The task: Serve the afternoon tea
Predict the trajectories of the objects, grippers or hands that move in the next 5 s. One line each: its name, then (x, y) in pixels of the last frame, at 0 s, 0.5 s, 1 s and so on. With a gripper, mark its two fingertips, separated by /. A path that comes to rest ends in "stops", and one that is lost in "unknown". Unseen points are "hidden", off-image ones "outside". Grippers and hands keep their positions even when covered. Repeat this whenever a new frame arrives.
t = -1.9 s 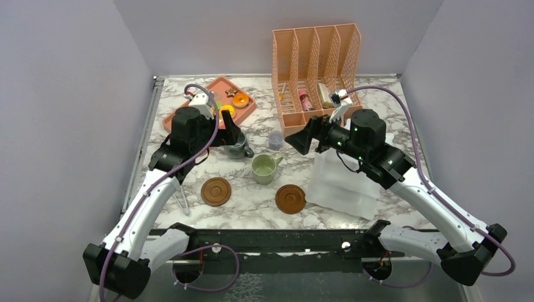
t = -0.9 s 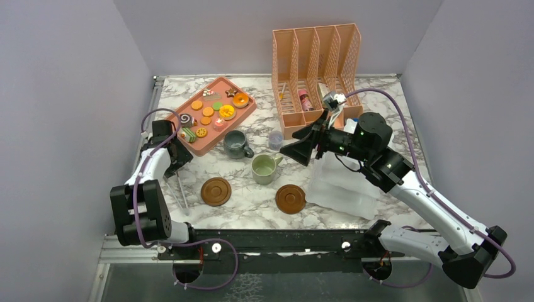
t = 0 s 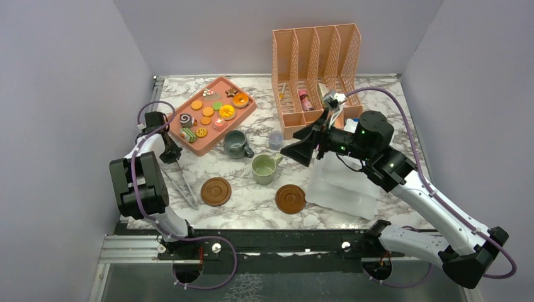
robot's left gripper: (175, 159)/(176, 159) (169, 155)/(173, 152) (160, 160)/(178, 146) (169, 175)/(183, 159) (178, 187)/(192, 172) (174, 182)/(187, 168) (174, 180)/(184, 169) stops

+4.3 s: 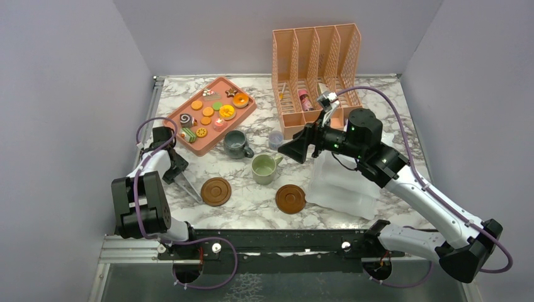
metal serving tongs: (183, 181) (183, 181) (184, 181) (184, 181) (185, 181) (181, 169) (190, 147) (209, 130) (216, 129) (222, 128) (223, 130)
robot's left gripper: (174, 179)/(183, 170) (175, 180)/(183, 171) (174, 182)/(186, 169) (175, 182)/(186, 171) (179, 182)/(186, 174) (173, 166)/(181, 159) (183, 141)/(192, 136) (210, 129)/(220, 126) (219, 129)/(228, 126) stops
robot's right gripper: (279, 148)/(292, 136) (279, 148)/(292, 137) (279, 147)/(292, 137) (280, 148)/(293, 137) (281, 149)/(294, 138) (281, 150)/(293, 140) (276, 149)/(288, 141) (241, 167)/(252, 152) (221, 175)/(230, 160) (220, 172)/(229, 160) (223, 170)/(231, 162)

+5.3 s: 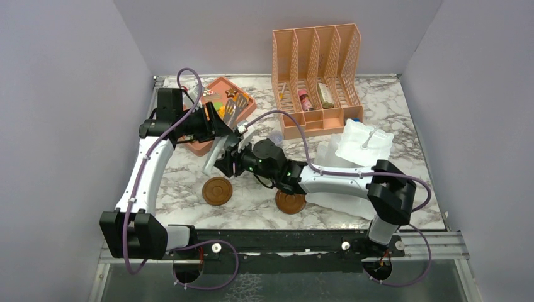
metal serving tongs: (224, 133) (223, 136) (213, 135) (192, 132) (182, 132) (181, 130) (182, 133) (175, 148) (170, 162) (167, 168) (161, 170)
robot's left gripper: (224, 135)/(232, 131) (225, 137)/(233, 132) (215, 135)/(225, 131) (191, 134)/(203, 130) (174, 138)/(186, 133) (172, 133)/(186, 129) (176, 133)/(189, 129) (164, 148)/(176, 143) (161, 158)/(173, 151) (163, 169)/(176, 161) (153, 169)/(169, 157)
robot's right gripper: (213, 163)/(221, 156) (207, 154)/(215, 149) (221, 157)/(235, 146) (252, 152)/(266, 137) (263, 156)/(278, 140) (269, 157)/(283, 139) (268, 156)/(283, 139) (265, 158)/(279, 140) (272, 157)/(285, 138) stops

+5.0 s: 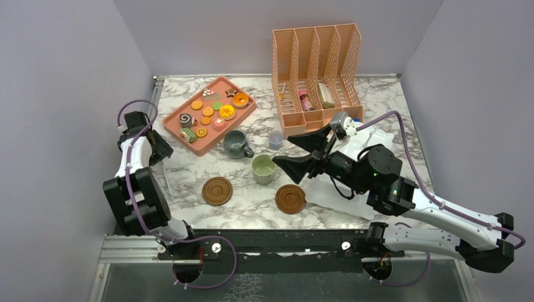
metal serving tongs: (161, 170) (162, 171) (163, 172) (164, 172) (165, 171) (165, 170) (165, 170) (165, 169) (167, 166) stops
robot's left gripper: (152, 169)/(167, 157) (149, 181)/(165, 167) (160, 180)/(172, 168) (161, 181)/(174, 167) (163, 179)/(175, 169) (162, 179)/(174, 168) (160, 178)/(171, 169) (161, 174)/(170, 168) (161, 165)/(171, 158) (163, 157)/(172, 151) (160, 166)/(177, 154)

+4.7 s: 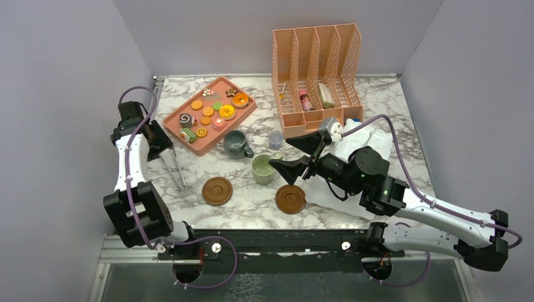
metal serving tongs: (169, 162) (171, 164) (173, 165) (174, 165) (172, 160) (168, 150) (163, 138) (158, 124) (180, 118) (199, 113) (210, 111)
robot's left gripper: (160, 155)/(171, 147) (161, 166)/(180, 154) (165, 170)/(178, 162) (167, 170)/(179, 165) (169, 171)/(177, 166) (170, 160)/(179, 155) (166, 152)/(174, 147) (159, 135)/(168, 129) (175, 129)/(185, 125) (201, 122)/(211, 120) (207, 120)/(216, 119)

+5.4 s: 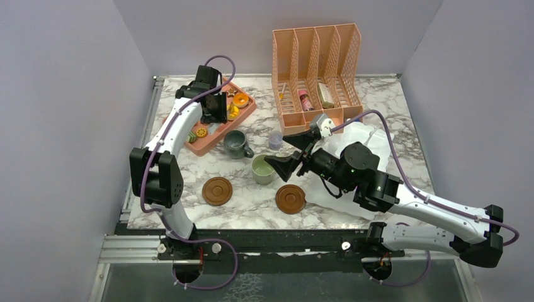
metal serving tongs: (218, 110) (221, 109) (223, 110) (224, 110) (224, 111) (225, 113) (224, 110) (234, 106) (253, 109) (289, 121) (307, 127)
orange glazed donut: (241, 100) (241, 100) (241, 100) (241, 100) (241, 100) (241, 100) (241, 100) (250, 92) (273, 91) (318, 103) (341, 109)
robot's left gripper: (214, 123)/(224, 122) (217, 120)/(227, 120) (216, 120)/(227, 120) (217, 122)/(228, 121) (217, 122)/(228, 122) (216, 124)/(228, 124) (217, 121)/(226, 121) (219, 114)/(228, 114) (256, 110)/(265, 111) (296, 125)/(304, 128) (305, 134)/(313, 136)
robot's right gripper: (265, 157)/(282, 137) (265, 156)/(282, 136) (265, 155)/(282, 136) (266, 155)/(282, 136) (266, 154)/(282, 135) (266, 154)/(282, 135) (268, 150)/(286, 132) (281, 134)/(301, 115) (305, 122)/(327, 104) (320, 119)/(342, 101) (325, 117)/(347, 100)

